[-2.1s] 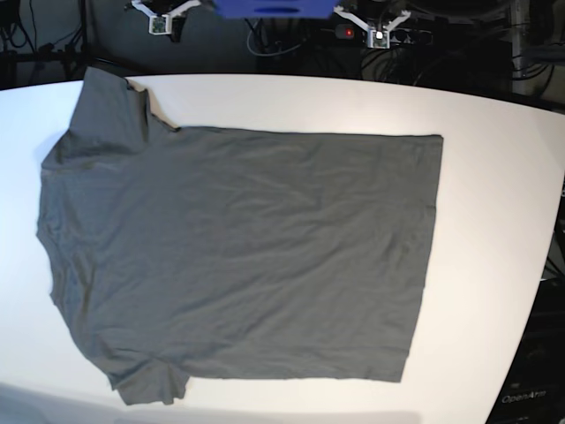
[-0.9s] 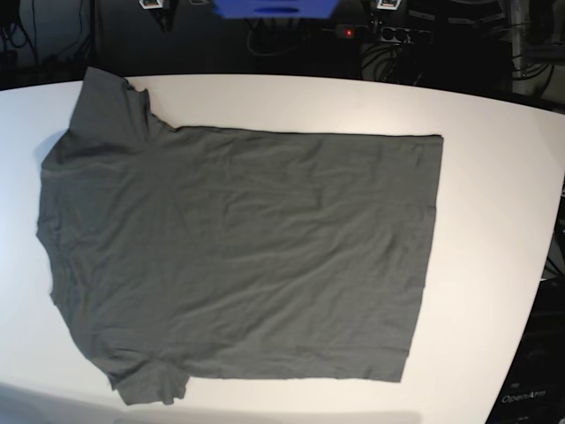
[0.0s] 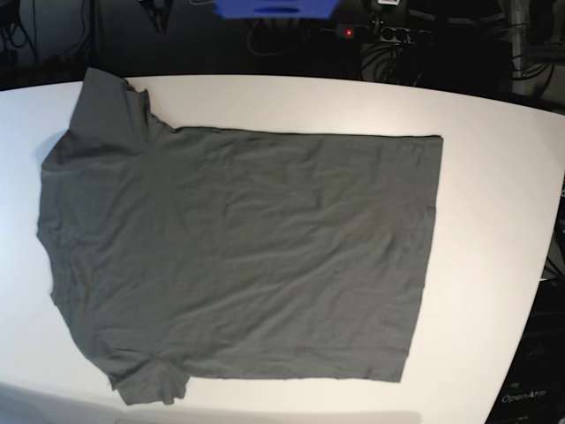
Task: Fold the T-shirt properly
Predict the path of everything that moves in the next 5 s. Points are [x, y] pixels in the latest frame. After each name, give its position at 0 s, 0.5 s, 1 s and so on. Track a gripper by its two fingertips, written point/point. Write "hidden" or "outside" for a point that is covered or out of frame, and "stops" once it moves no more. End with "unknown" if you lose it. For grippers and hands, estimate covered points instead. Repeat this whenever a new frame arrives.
robot's left gripper: [373, 33]/[372, 33] [386, 39]/[385, 39] [389, 36]/[387, 36] [395, 33]/[393, 33] [389, 34]/[388, 34] [388, 34]/[387, 34] [378, 47]/[377, 47] [383, 55]/[381, 55] [384, 57]/[383, 57] [382, 57]/[381, 57] [383, 63]/[381, 63]
robot's right gripper: [156, 29]/[155, 29] [156, 30]/[155, 30] [145, 33]/[145, 33] [137, 41]/[130, 42] [135, 56]/[128, 57] [142, 85]/[135, 86] [147, 85]/[130, 88] [148, 88]/[123, 92] [148, 100]/[124, 104] [141, 102]/[117, 106] [139, 102]/[113, 108]

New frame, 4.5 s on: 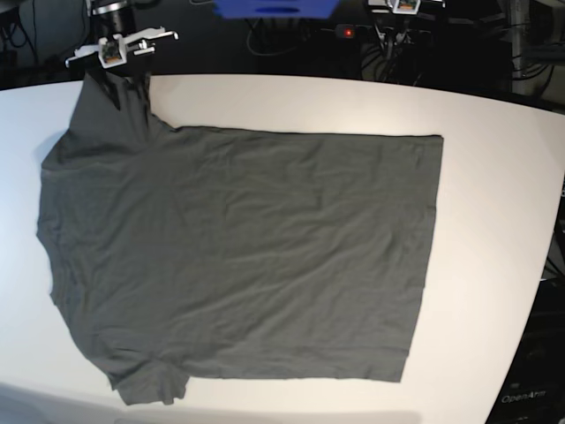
robot's right gripper: [141, 102]/[117, 106] [139, 102]/[113, 108] [90, 147]/[66, 148] [81, 168]/[65, 166] [60, 167]/[46, 165] [49, 159]/[36, 156] [54, 141]/[43, 137] [68, 139]/[56, 135] [81, 150]/[69, 147] [75, 151]/[62, 149] [75, 153]/[62, 151]

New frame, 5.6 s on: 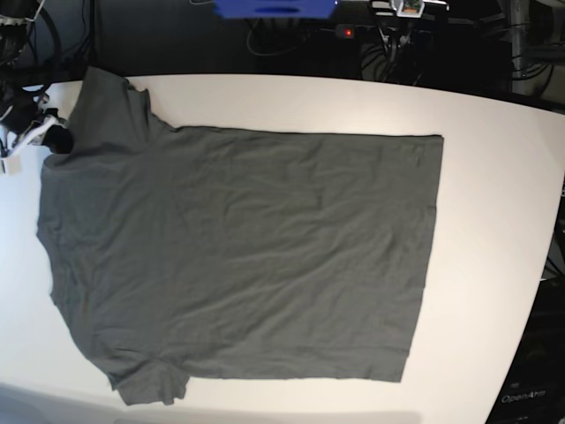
robot's left gripper: [387, 59]/[386, 59] [387, 55]/[386, 55] [402, 79]/[400, 80] [438, 124]/[436, 125] [448, 140]/[447, 140] [451, 134]/[450, 134] [455, 140]/[454, 140] [467, 139]/[444, 142] [472, 148]/[448, 149] [454, 146]/[433, 146] [453, 157]/[431, 157]

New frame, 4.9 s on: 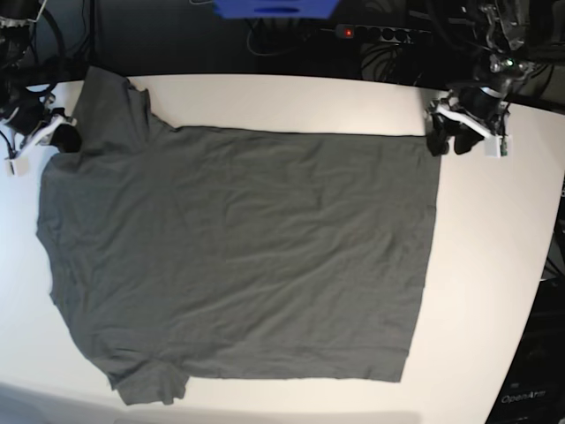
dark grey T-shirt: [229, 248] [228, 248] [228, 248] [229, 247] [232, 246] [236, 243] [245, 238] [245, 253] [245, 267] [244, 278] [243, 282]
robot's left gripper: [455, 152]/[433, 152] [448, 162]/[425, 160] [437, 163]/[415, 159] [420, 155]/[399, 148] [429, 145]/[427, 145] [435, 144]/[432, 143] [444, 139]/[441, 139] [445, 167]/[442, 166] [450, 198]/[447, 198] [456, 239]/[452, 239] [454, 257]/[451, 257]
robot's right gripper: [78, 150]/[77, 150] [78, 150]/[77, 149] [78, 149]/[77, 149] [78, 149]/[77, 149] [78, 148]/[78, 148] [83, 147]/[82, 147] [82, 161]/[81, 161] [76, 191]/[75, 191] [70, 218]/[69, 218] [86, 252]/[85, 252] [94, 264]/[93, 264]

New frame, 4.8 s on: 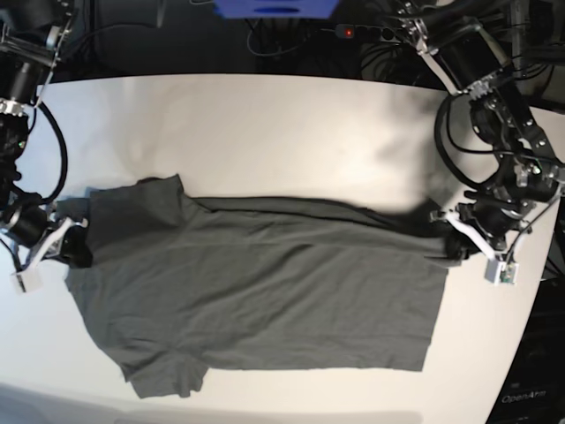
robot's left gripper: [455, 254]/[451, 254] [445, 262]/[442, 262] [439, 272]/[436, 272] [448, 276]/[445, 276] [449, 278]/[446, 278] [452, 279]/[449, 279] [452, 284]/[449, 284] [446, 279]/[443, 280] [449, 283]/[443, 283] [452, 283]/[441, 284] [455, 278]/[444, 279]
robot's right gripper: [91, 264]/[90, 264] [103, 265]/[102, 265] [113, 282]/[112, 282] [110, 286]/[109, 286] [93, 293]/[92, 293] [91, 297]/[90, 297] [99, 298]/[99, 298] [112, 296]/[112, 297] [114, 296]/[113, 296] [114, 285]/[102, 286] [109, 297]/[91, 298]

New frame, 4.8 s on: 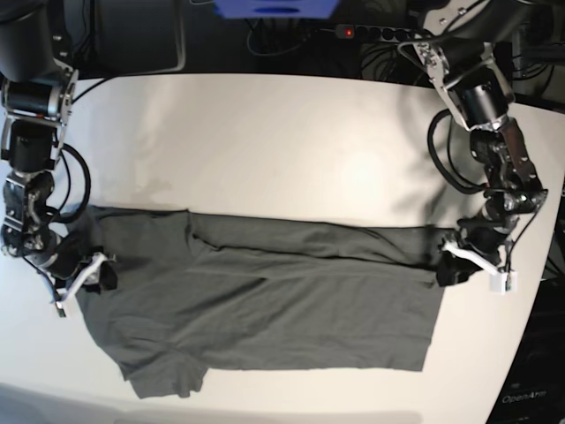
dark grey T-shirt: [246, 291] [246, 291] [246, 291] [246, 291] [246, 291] [246, 291] [247, 290] [247, 288] [250, 276] [252, 260] [254, 244]
robot's left gripper: [452, 282]/[441, 283] [456, 277]/[444, 278] [452, 279]/[448, 280] [448, 277]/[447, 277] [429, 258]/[428, 258] [433, 265]/[432, 264] [433, 253]/[432, 253] [437, 244]/[436, 244] [449, 220]/[448, 220] [462, 195]/[460, 195] [470, 184]/[469, 184]
robot's right gripper: [115, 287]/[100, 288] [100, 297]/[82, 298] [80, 290]/[80, 290] [96, 273]/[96, 273] [106, 257]/[105, 257] [111, 243]/[110, 243] [106, 236]/[106, 236] [106, 225]/[106, 225] [110, 207]/[109, 207] [106, 193]/[106, 193] [92, 175]/[91, 175]

